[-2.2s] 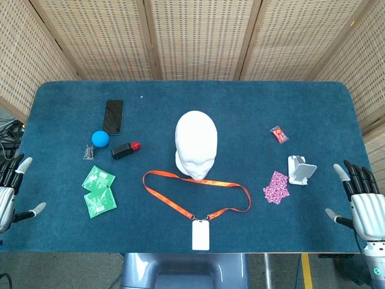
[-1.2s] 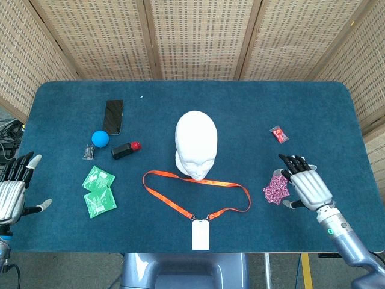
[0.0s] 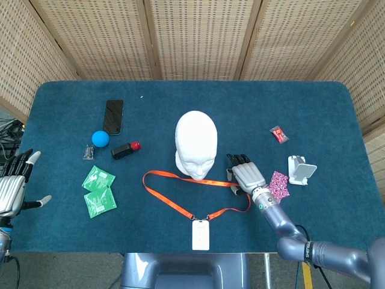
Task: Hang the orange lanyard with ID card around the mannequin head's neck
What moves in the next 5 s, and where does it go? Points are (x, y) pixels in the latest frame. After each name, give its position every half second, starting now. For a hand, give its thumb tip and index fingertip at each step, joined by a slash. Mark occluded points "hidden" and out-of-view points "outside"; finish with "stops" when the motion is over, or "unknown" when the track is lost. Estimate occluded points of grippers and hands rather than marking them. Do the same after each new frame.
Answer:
left robot hand: (50, 197)/(40, 152) (51, 197)/(40, 153) (51, 197)/(41, 153) (58, 195)/(51, 151) (94, 183)/(96, 148) (140, 171)/(145, 157) (153, 175)/(157, 166) (155, 175)/(157, 171) stops
right robot hand: (232, 187)/(229, 179) (234, 187)/(231, 181) (235, 189)/(234, 184) stops

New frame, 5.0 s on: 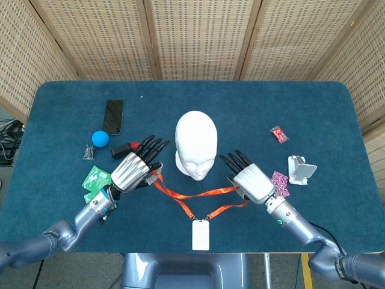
orange lanyard with ID card: (199, 211) (195, 204) (192, 182) (191, 165) (190, 150) (192, 148) (195, 165) (196, 168) stops
left robot hand: (157, 175)/(158, 172) (153, 161)/(154, 158) (151, 146)/(152, 143) (149, 132)/(149, 128) (146, 122)/(146, 118) (148, 118)/(146, 101) (142, 120)/(133, 76) (110, 132)/(97, 82) (66, 160)/(48, 112) (58, 176)/(41, 129) (60, 180)/(45, 133)
right robot hand: (236, 190)/(236, 186) (229, 182)/(229, 179) (226, 163)/(227, 160) (225, 140)/(225, 136) (226, 113)/(228, 109) (225, 106)/(231, 93) (232, 111)/(246, 68) (269, 119)/(280, 74) (306, 156)/(305, 114) (280, 188)/(269, 161) (248, 198)/(236, 181)

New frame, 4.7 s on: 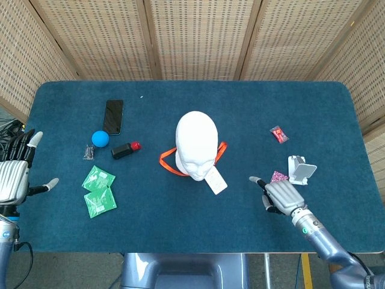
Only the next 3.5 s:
orange lanyard with ID card: (196, 168) (196, 168) (196, 168) (202, 175) (203, 188) (205, 196) stops
left robot hand: (58, 179)/(42, 132) (61, 180)/(47, 134) (63, 180)/(50, 134) (64, 180)/(51, 134) (64, 180)/(52, 134) (65, 181)/(52, 135) (64, 183)/(52, 136) (56, 191)/(43, 145)
right robot hand: (263, 197)/(250, 178) (238, 199)/(226, 184) (232, 200)/(221, 187) (232, 211)/(220, 197) (236, 231)/(223, 220) (241, 248)/(226, 240) (239, 235)/(222, 224) (295, 201)/(278, 171)

